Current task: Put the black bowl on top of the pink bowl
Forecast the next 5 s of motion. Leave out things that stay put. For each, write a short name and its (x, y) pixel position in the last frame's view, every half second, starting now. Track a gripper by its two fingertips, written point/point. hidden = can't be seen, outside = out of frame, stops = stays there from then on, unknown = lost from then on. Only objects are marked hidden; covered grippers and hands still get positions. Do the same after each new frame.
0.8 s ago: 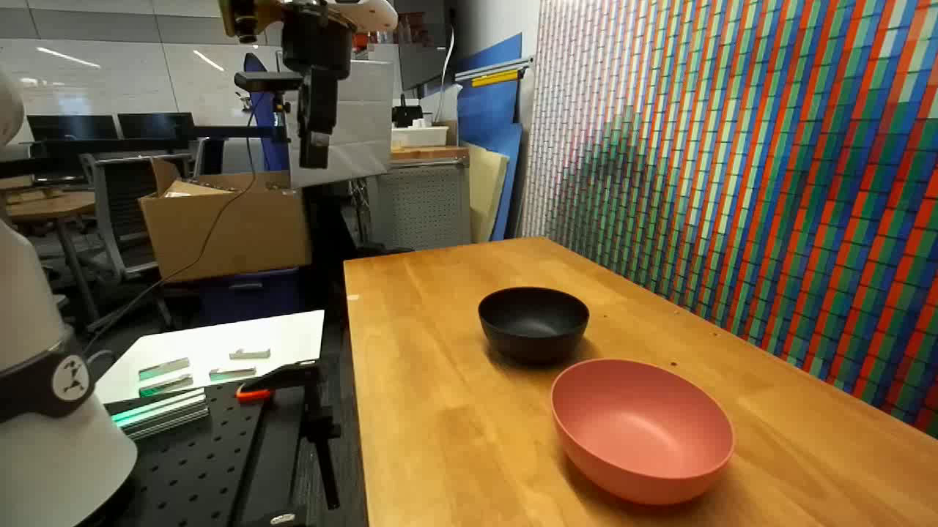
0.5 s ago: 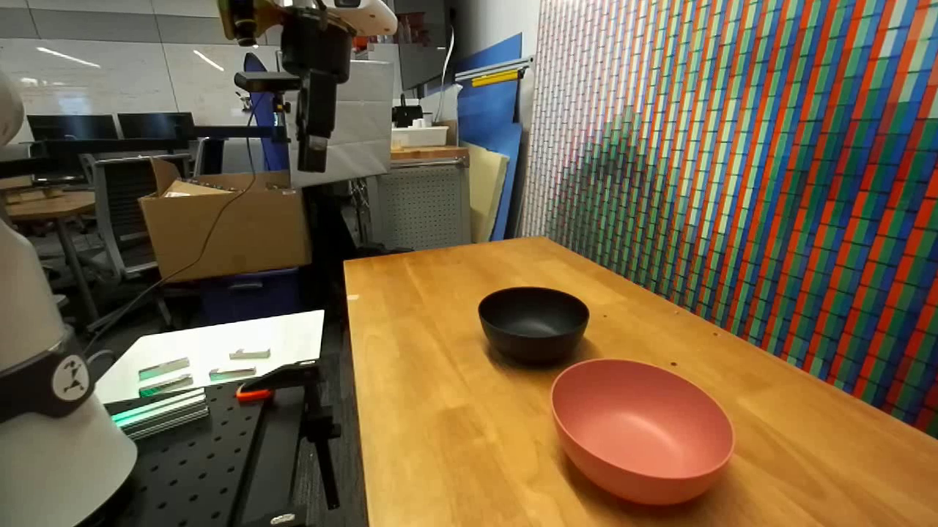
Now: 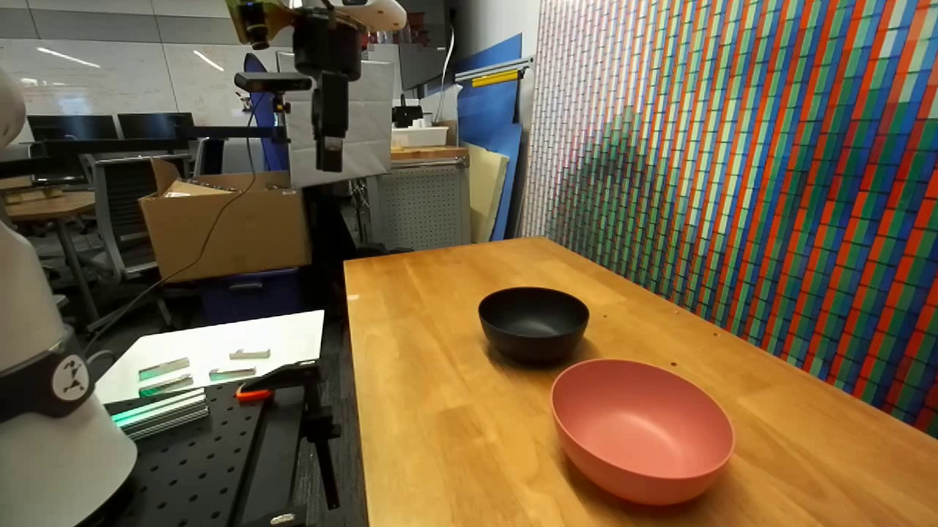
black bowl: (533, 325) (533, 325) (533, 325) (533, 325) (533, 325) (533, 325) (533, 325) (536, 326) (548, 328) (563, 324) (614, 307)
gripper: (333, 171)/(326, 171) (459, 143)/(453, 135) (516, 195)/(519, 175) (542, 258)/(553, 234) (534, 286)/(550, 262) (533, 296)/(548, 271) (534, 346)/(549, 317) (526, 374)/(538, 351) (535, 365)/(538, 360) (550, 351)/(551, 347) (600, 328)/(601, 326)

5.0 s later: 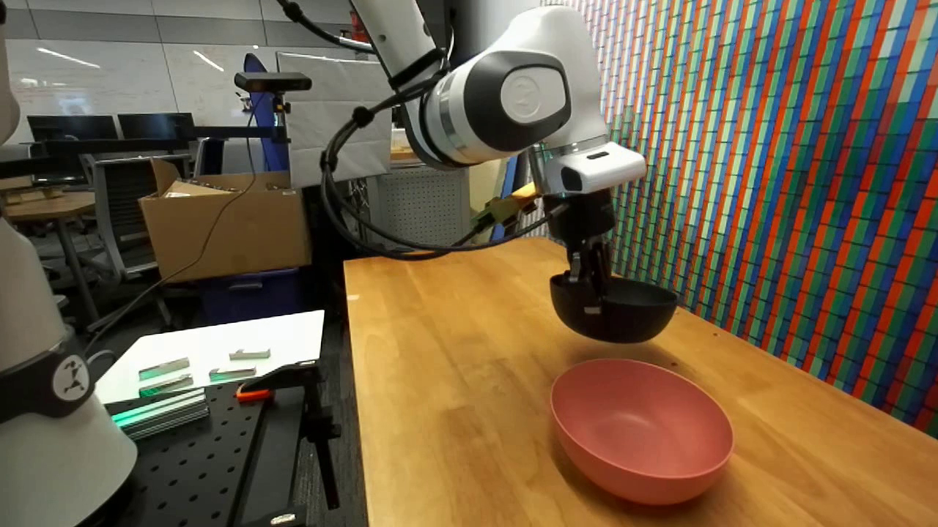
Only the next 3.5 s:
black bowl: (614, 307) (634, 339) (644, 368) (642, 392) (640, 411) (638, 420) stops
gripper: (600, 328)/(601, 326) (638, 334)/(640, 331) (590, 408)/(593, 405) (598, 417)/(601, 413) (594, 452)/(613, 425) (585, 395)/(627, 343) (526, 251)/(554, 217) (529, 200)/(535, 191)

